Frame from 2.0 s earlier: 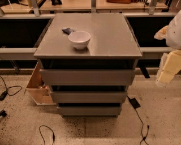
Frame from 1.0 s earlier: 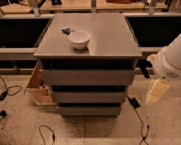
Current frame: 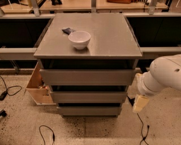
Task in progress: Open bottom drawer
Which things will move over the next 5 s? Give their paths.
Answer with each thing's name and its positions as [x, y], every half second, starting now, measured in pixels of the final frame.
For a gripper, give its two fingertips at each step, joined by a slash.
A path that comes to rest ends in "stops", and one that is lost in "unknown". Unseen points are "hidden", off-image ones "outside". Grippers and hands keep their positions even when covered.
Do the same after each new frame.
robot gripper with yellow fingers: [137, 75]/[136, 111] [135, 82]/[134, 115] [133, 92]/[132, 123] [130, 94]/[130, 123] [127, 98]/[128, 125] [123, 103]/[124, 128] [120, 107]/[120, 131] [118, 107]/[119, 131] [114, 107]/[115, 130] [112, 106]/[113, 127] [111, 106]/[112, 126]

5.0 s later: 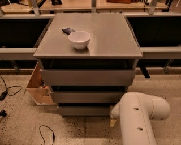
gray drawer: [89, 108] [89, 108] [89, 110] [89, 113] [90, 114] [90, 115] [90, 116] [89, 117] [89, 118] [89, 119] [89, 120]
robot gripper with yellow fingers: [111, 106]/[112, 126] [112, 107]/[113, 122] [114, 111]/[114, 120] [115, 115]/[116, 121] [116, 116]/[117, 122] [118, 118]/[118, 123] [119, 120]/[119, 125] [119, 121]/[119, 127] [119, 123]/[120, 128] [119, 125]/[120, 130] [120, 126]/[121, 131]

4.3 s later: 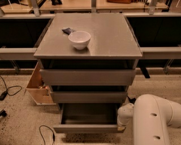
gray drawer: [89, 119] [89, 119] [89, 120] [89, 121] [89, 121] [89, 121] [89, 121] [89, 121] [90, 124] [89, 126] [89, 127]
robot gripper with yellow fingers: [119, 124]/[120, 129] [120, 125]/[120, 131] [120, 127]/[121, 132] [120, 127]/[121, 134] [119, 123]/[121, 138] [118, 120]/[121, 141] [116, 122]/[120, 142] [114, 126]/[118, 142] [115, 133]/[117, 141] [116, 137]/[118, 144] [117, 138]/[119, 144]

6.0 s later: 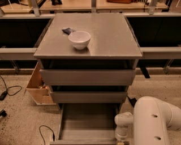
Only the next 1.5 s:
robot gripper with yellow fingers: [117, 139]/[120, 144] [119, 136]/[123, 144] [124, 135]/[130, 144] [132, 138]/[139, 144]

